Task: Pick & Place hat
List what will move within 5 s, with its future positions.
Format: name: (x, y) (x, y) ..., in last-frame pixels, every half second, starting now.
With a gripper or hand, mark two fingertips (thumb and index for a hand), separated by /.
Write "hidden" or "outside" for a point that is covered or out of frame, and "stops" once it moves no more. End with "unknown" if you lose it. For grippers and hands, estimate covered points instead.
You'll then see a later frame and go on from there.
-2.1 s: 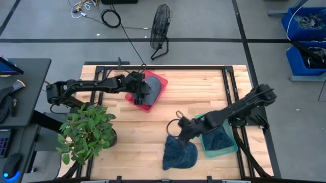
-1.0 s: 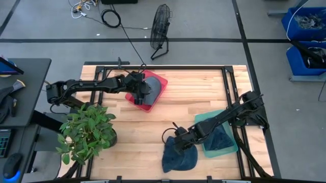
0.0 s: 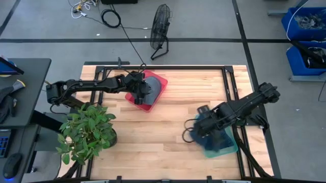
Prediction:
dark blue cap: (207, 135) (218, 134) (219, 135) (212, 139) stops
green plastic basket: (216, 134) (216, 134) (216, 134) (211, 138) stops
robot's left gripper: (150, 88)/(150, 93) (150, 88)/(150, 93) (150, 87)/(150, 93) (150, 87)/(150, 93) (150, 88)/(150, 93) (150, 87)/(150, 93) (151, 87)/(151, 92) (136, 75)/(138, 81) (114, 79)/(116, 84) (123, 86)/(125, 91) (126, 88)/(127, 93)
robot's right gripper: (204, 129)/(204, 129) (216, 126)/(216, 126) (213, 130)/(213, 130) (207, 138)/(206, 138) (204, 135)/(203, 133) (210, 139)/(210, 136) (204, 137)/(204, 134) (197, 124)/(197, 120) (206, 113)/(206, 109) (211, 107)/(211, 104) (212, 108)/(212, 105)

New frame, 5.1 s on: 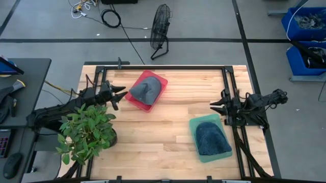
robot's right gripper: (211, 108)/(210, 105) (205, 106)/(205, 103) (205, 102)/(205, 100) stops

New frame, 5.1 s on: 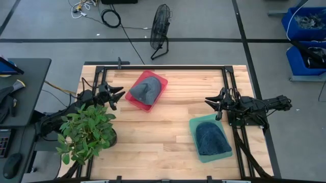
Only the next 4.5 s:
human hand: outside outside outside outside outside outside (7, 161)/(16, 166) (11, 156)/(21, 162) stops

